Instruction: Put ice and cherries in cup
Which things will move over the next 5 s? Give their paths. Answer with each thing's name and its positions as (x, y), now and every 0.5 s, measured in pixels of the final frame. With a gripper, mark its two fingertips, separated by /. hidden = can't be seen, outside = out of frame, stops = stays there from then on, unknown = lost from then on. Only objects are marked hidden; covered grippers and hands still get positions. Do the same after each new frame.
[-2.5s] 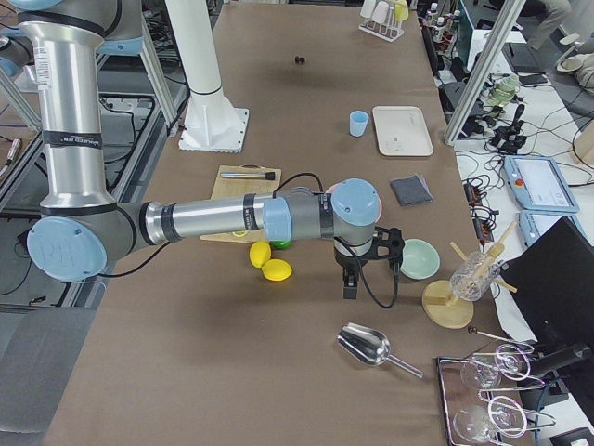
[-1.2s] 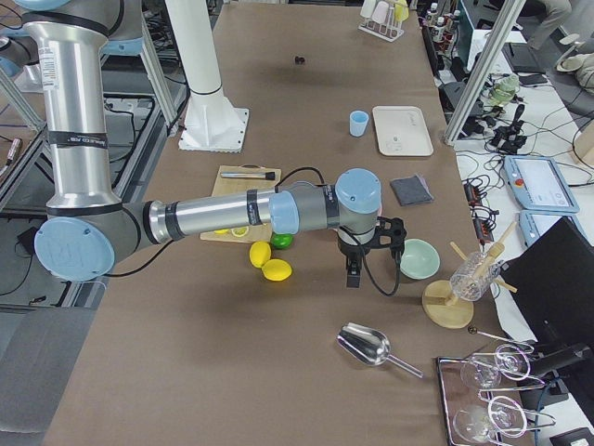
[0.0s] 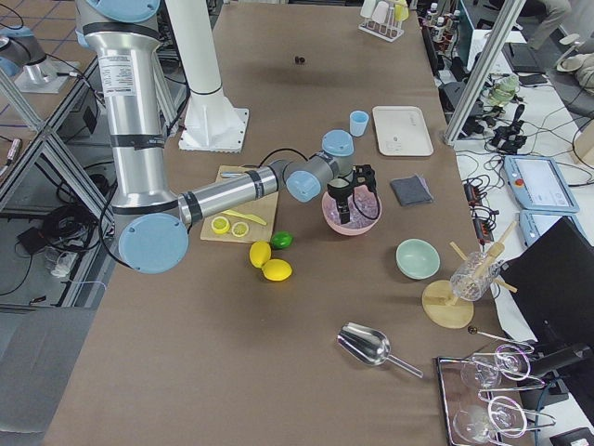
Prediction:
clear ice cube: (338, 216) (338, 216) (338, 216) (339, 214) (345, 203) (353, 163) (358, 129) (358, 114) hidden hidden hidden
robot's right gripper: (339, 202)/(344, 223) (335, 206)/(340, 223) (334, 211)/(337, 220) (335, 211)/(337, 217) (343, 201)/(345, 207) (359, 155)/(359, 161) (360, 122)/(358, 127) (360, 107)/(358, 112) (358, 109)/(355, 113) (357, 109)/(354, 115) (353, 107)/(349, 122)

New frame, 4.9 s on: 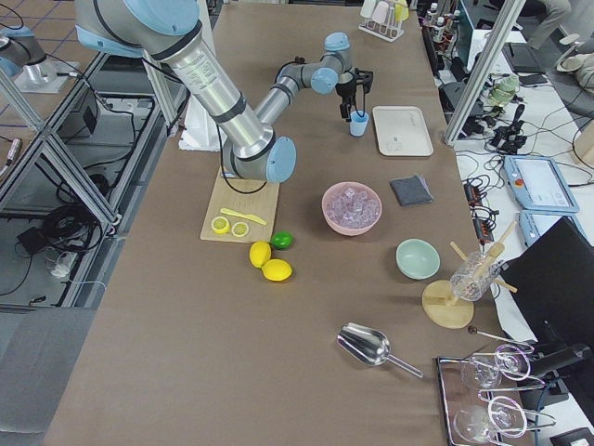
clear ice cube: (357, 199) (357, 199) (357, 199) (357, 199) (357, 199) (357, 199) (357, 198) (355, 196) (353, 194) (353, 181) (359, 142)
robot's right gripper: (354, 106)/(350, 120) (354, 126)/(353, 143) (352, 165)/(356, 184) (352, 176)/(359, 194) (356, 188)/(360, 205) (357, 190)/(360, 203) (352, 188)/(355, 198) (348, 188)/(351, 198) (348, 192)/(350, 197) (351, 181)/(352, 185) (355, 141)/(356, 145)

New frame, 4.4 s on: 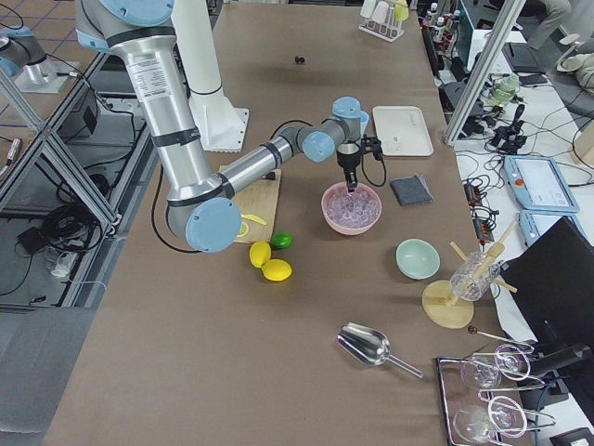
clear ice cube: (352, 192) (357, 152) (362, 116) hidden hidden hidden hidden hidden hidden hidden hidden
clear ice cube: (347, 221) (347, 221) (347, 221) (347, 221) (347, 221) (347, 221) (347, 221) (347, 221) (347, 221) (347, 221) (350, 196)
robot's right gripper: (350, 186)/(351, 190) (354, 154)/(355, 158) (362, 117)/(362, 121) (364, 110)/(362, 113) (361, 110)/(358, 115) (358, 115)/(354, 128) (350, 154)/(350, 169) (344, 190)/(344, 204) (345, 205)/(344, 217) (347, 213)/(346, 223) (349, 213)/(348, 219)

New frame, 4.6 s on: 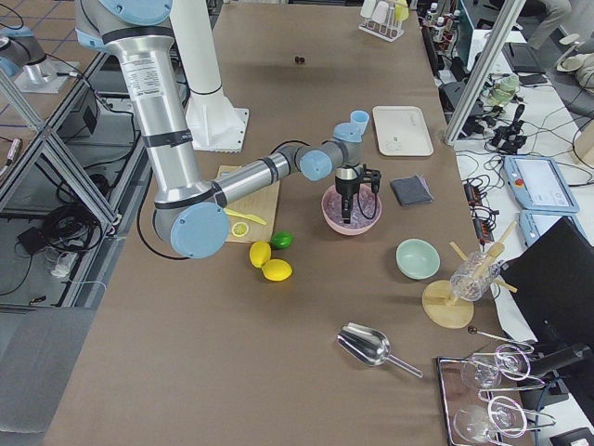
clear ice cube: (347, 221) (351, 186) (355, 152) (358, 124) (362, 118) (364, 113) hidden hidden hidden hidden hidden
robot's left gripper: outside outside outside outside outside outside outside (336, 5)/(336, 11) (326, 40)/(326, 46) (307, 49)/(305, 55) (304, 52)/(301, 58)
robot's right gripper: (347, 216)/(347, 223) (350, 208)/(349, 214) (356, 155)/(355, 161) (364, 115)/(361, 119) (369, 111)/(366, 116) (365, 111)/(362, 117) (354, 107)/(348, 120) (350, 141)/(349, 157) (356, 190)/(360, 210) (342, 231)/(348, 259) (311, 264)/(314, 297)

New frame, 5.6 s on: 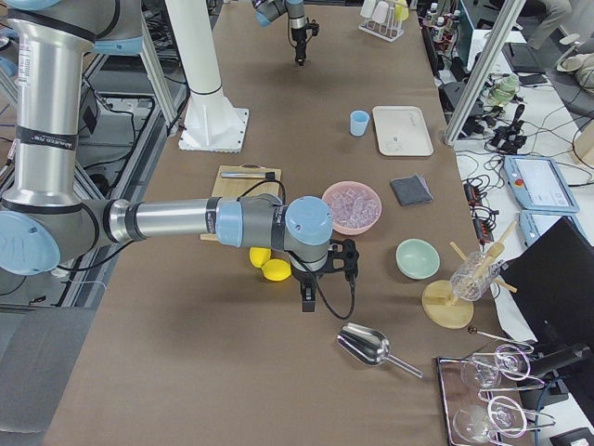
dark cherry pair: (300, 60) (300, 60) (302, 61) (303, 61) (337, 63) (356, 77) (364, 87) (364, 90) hidden hidden hidden
robot's left gripper: (302, 60)/(299, 67) (301, 63)/(299, 66) (300, 61)/(298, 63) (309, 58)/(308, 59) (339, 58)/(339, 61) (362, 70)/(362, 73) (367, 86)/(368, 89) (368, 90)/(369, 92) (370, 96)/(371, 99) (368, 99)/(369, 103) (361, 86)/(364, 95)

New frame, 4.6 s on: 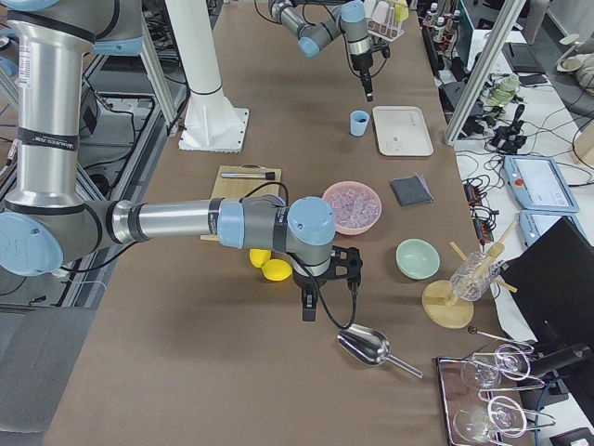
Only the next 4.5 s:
robot's left gripper: (367, 98)/(368, 103) (359, 78)/(361, 86) (355, 31)/(355, 39) outside/(343, 1) outside outside outside outside outside outside

